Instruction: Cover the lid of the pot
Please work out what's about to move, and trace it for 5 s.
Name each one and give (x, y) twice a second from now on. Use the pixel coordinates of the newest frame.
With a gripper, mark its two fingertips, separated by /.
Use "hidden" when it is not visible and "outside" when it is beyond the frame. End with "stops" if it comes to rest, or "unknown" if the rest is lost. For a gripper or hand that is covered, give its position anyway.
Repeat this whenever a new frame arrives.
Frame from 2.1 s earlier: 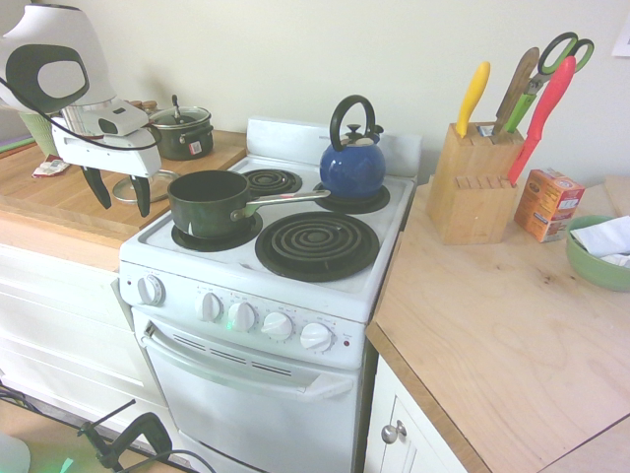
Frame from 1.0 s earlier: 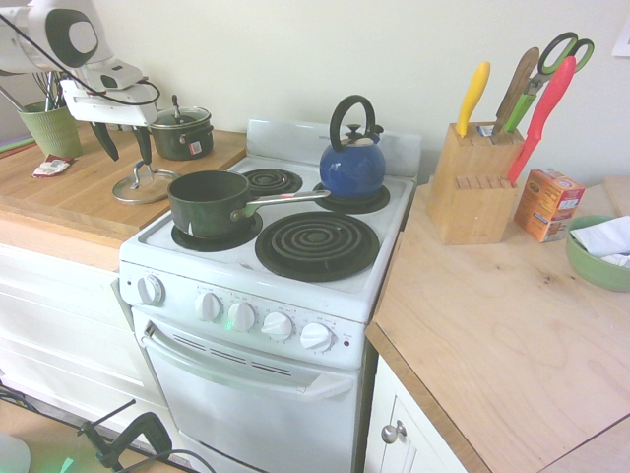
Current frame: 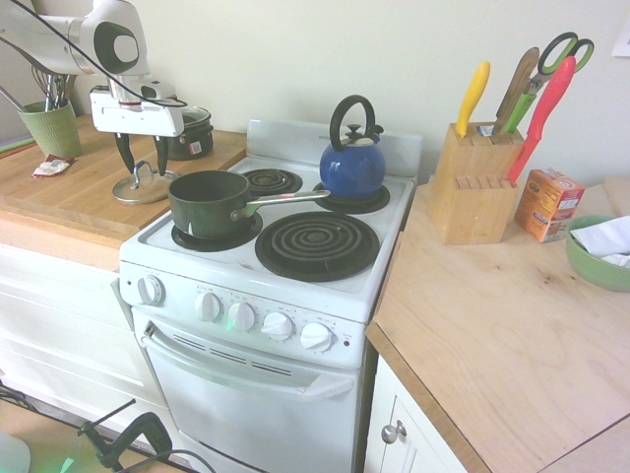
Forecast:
gripper: (163, 172)/(134, 170) (154, 173)/(139, 172) (149, 171)/(146, 171) (149, 169)/(149, 169) (150, 146)/(150, 146) (147, 155)/(147, 155) (154, 162)/(144, 161) (164, 175)/(142, 172) (170, 174)/(142, 170) (170, 171)/(142, 167) (164, 170)/(142, 167)

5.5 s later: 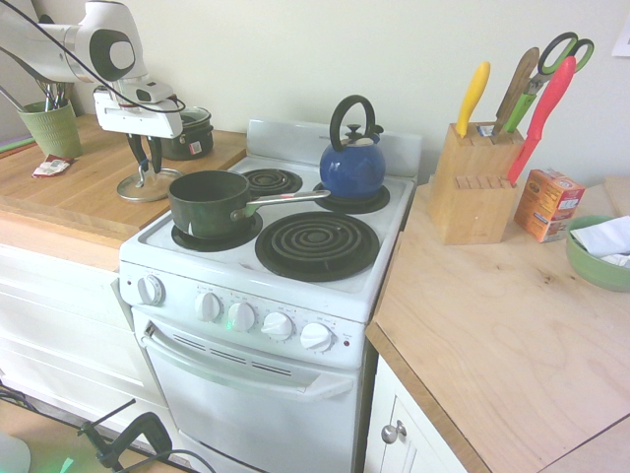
glass pot lid: (151, 182) (150, 179) (149, 157) (156, 129) (182, 137) (208, 171) (209, 178) stops
gripper: (157, 169)/(148, 168) (150, 170)/(150, 169) (147, 146)/(147, 146) (154, 106)/(154, 106) (187, 124)/(187, 124) (209, 150)/(209, 150) (209, 158)/(209, 158) (209, 161)/(209, 161) (210, 164)/(210, 164) (212, 166)/(210, 166) (209, 165)/(197, 161)

